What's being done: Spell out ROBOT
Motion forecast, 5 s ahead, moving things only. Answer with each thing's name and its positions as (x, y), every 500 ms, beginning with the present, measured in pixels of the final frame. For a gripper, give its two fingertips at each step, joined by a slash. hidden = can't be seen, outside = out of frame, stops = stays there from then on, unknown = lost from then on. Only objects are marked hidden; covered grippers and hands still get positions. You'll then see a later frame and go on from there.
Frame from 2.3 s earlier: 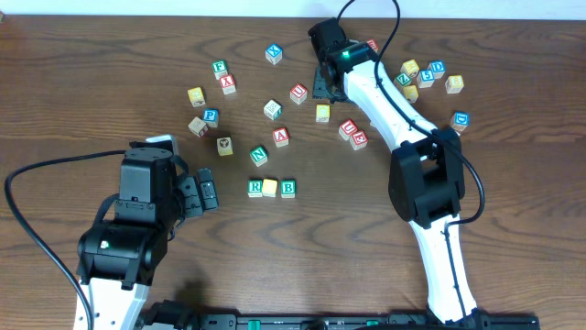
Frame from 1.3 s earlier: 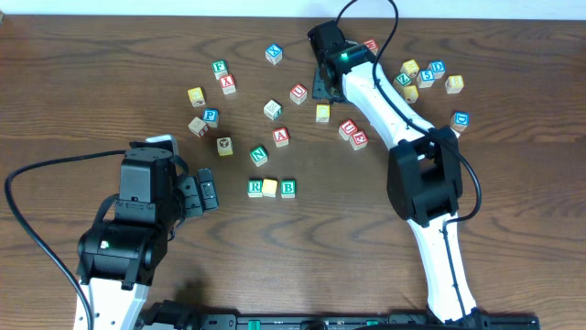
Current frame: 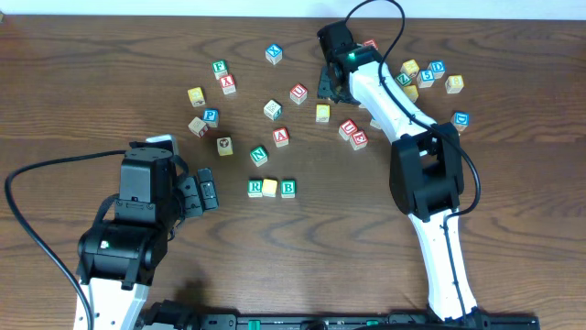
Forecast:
robot's right gripper: (329, 89)/(350, 93) (328, 88)/(346, 90) (329, 88)/(347, 90) (330, 89)/(347, 91) (330, 90)/(347, 92) (335, 90)/(343, 91) (336, 90)/(342, 90) (341, 90)/(348, 91) (351, 66)/(359, 66) (339, 116)/(349, 115) (321, 135)/(330, 133)

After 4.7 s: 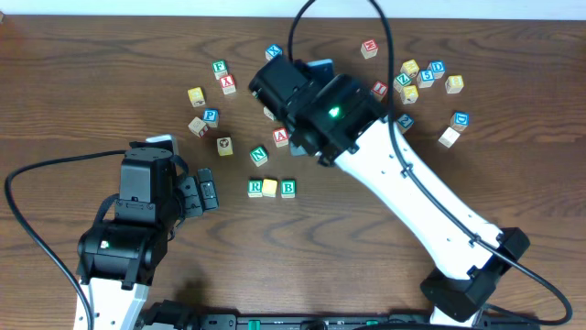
robot's right gripper: (320, 128)/(330, 127) (322, 143)/(331, 141) (323, 163)/(331, 162) (320, 186)/(328, 186) (317, 192)/(325, 192) (317, 197)/(324, 197) (311, 196)/(318, 196) (306, 193)/(313, 193) (303, 190)/(311, 190) stops

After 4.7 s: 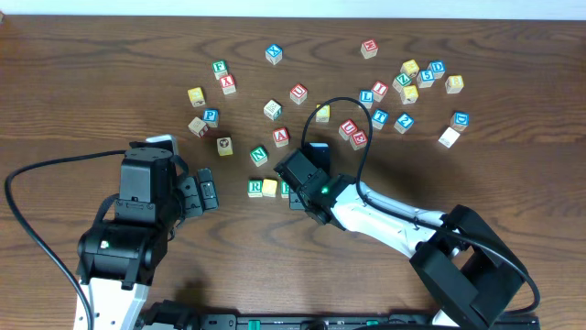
robot's right gripper: (305, 188)/(312, 188) (305, 188)/(312, 188) (305, 188)/(312, 188) (297, 194)/(316, 194) (297, 194)/(316, 194) (297, 194)/(316, 194) (298, 191)/(316, 191) (298, 186)/(316, 186) (312, 171)/(318, 171) (329, 180)/(329, 180) (321, 185)/(321, 185)

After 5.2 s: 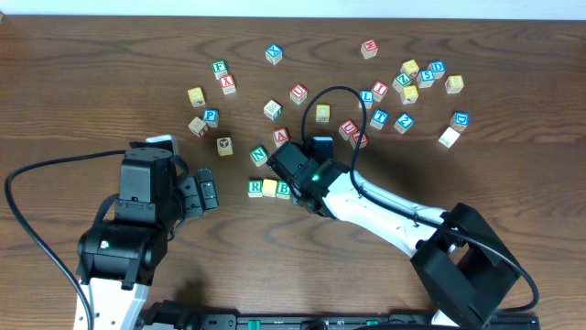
robot's right gripper: (319, 184)/(319, 184) (321, 188)/(321, 188) (320, 187)/(320, 187) (315, 186)/(315, 186) (311, 185)/(311, 185) (308, 184)/(308, 184) (306, 182)/(306, 182) (306, 182)/(306, 182) (317, 183)/(317, 183) (336, 162)/(336, 162) (360, 85)/(371, 88)

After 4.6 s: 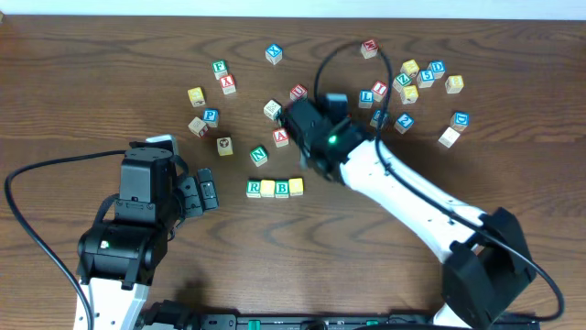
blue T block: (379, 119) (379, 119) (379, 119) (379, 119) (379, 119) (379, 119) (379, 119) (379, 120) (379, 120) (380, 122) (381, 107)
robot's right gripper: (330, 145)/(330, 145) (373, 78)/(389, 84) (373, 96)/(394, 103) (367, 114)/(386, 120) (372, 117)/(390, 123) (374, 112)/(391, 118) (375, 112)/(391, 117) (375, 114)/(387, 118) (378, 115)/(385, 117) (378, 116)/(386, 119) (379, 95)/(388, 97)

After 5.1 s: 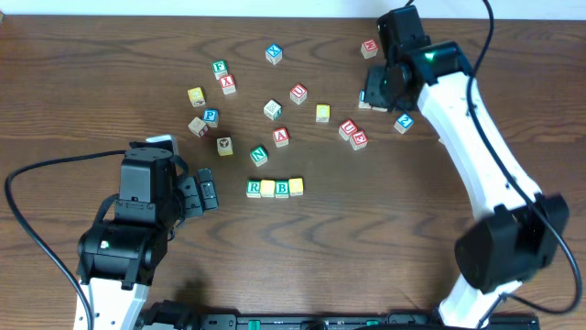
blue T block: (382, 103) (340, 171) (331, 195) hidden hidden hidden hidden hidden hidden hidden (318, 189)
robot's right gripper: (376, 96)/(386, 98) (334, 166)/(343, 164) (322, 191)/(330, 189) (313, 180)/(321, 178) (314, 180)/(322, 178) (314, 185)/(322, 184) (312, 184)/(322, 183) (310, 184)/(324, 183) (306, 173)/(325, 172) (324, 168)/(343, 167) (337, 180)/(355, 181)

